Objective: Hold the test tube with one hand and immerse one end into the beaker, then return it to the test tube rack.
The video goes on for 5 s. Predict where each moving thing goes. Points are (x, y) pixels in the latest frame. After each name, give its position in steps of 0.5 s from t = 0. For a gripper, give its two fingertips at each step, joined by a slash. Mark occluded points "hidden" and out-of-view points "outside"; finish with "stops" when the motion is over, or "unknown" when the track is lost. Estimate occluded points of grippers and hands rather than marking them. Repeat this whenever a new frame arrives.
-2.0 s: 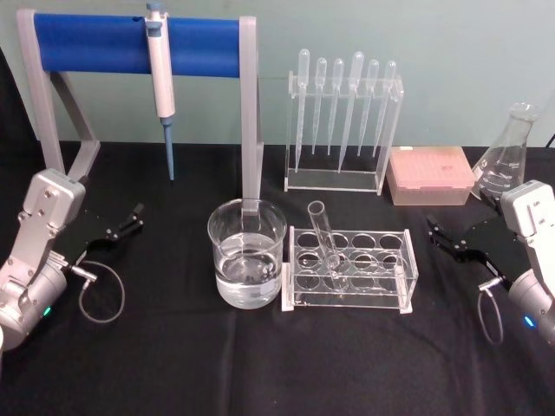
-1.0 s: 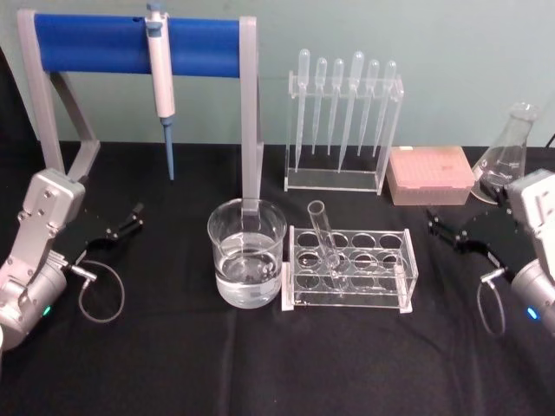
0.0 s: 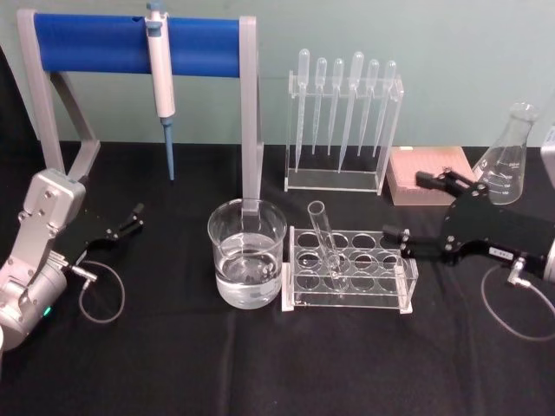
glass test tube: (329, 248) (329, 248) (329, 248) (329, 248) (329, 248) (328, 246) (327, 243) (336, 221) (345, 197) (348, 182) (351, 167)
robot's right gripper: (389, 235)/(420, 184) (354, 265)/(371, 208) (329, 266)/(346, 214) (313, 258)/(330, 208) (311, 255)/(329, 209) (315, 244)/(324, 219) (319, 237)/(324, 226) (329, 213)/(335, 202) (343, 181)/(350, 170) (350, 159)/(357, 148) (350, 151)/(357, 140)

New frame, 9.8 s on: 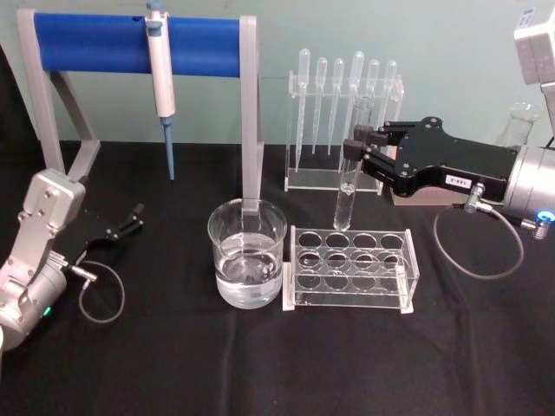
glass test tube: (352, 164) (352, 164) (352, 164) (352, 164) (344, 156) (297, 148) (262, 160) (256, 188) (258, 212) (259, 223) (260, 230)
robot's right gripper: (350, 152)/(357, 141) (350, 152)/(357, 141) (350, 152)/(357, 141) (350, 152)/(357, 141) (347, 147)/(354, 136) (293, 133)/(300, 121) (255, 147)/(262, 136) (250, 182)/(257, 170) (253, 203)/(259, 192) (253, 217)/(260, 206) (254, 222)/(261, 211)

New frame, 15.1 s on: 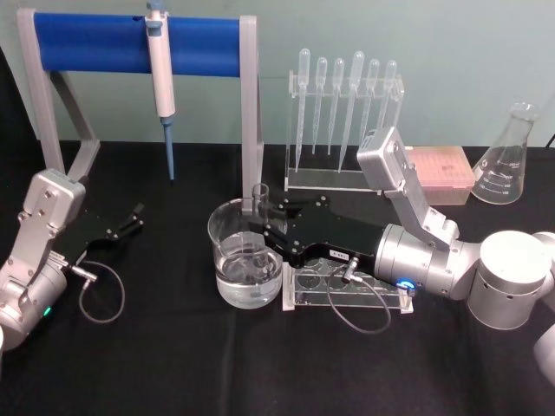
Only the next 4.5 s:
glass test tube: (260, 233) (265, 192) (277, 155) (324, 147) (357, 186) (354, 207) (353, 216) (351, 224) (350, 232) (350, 239)
robot's right gripper: (255, 226)/(261, 215) (256, 203)/(263, 192) (268, 139)/(276, 128) (325, 131)/(334, 119) (357, 178)/(365, 166) (352, 198)/(359, 187) (351, 207)/(359, 197) (348, 219)/(355, 209) (350, 223)/(357, 213) (349, 230)/(356, 220)

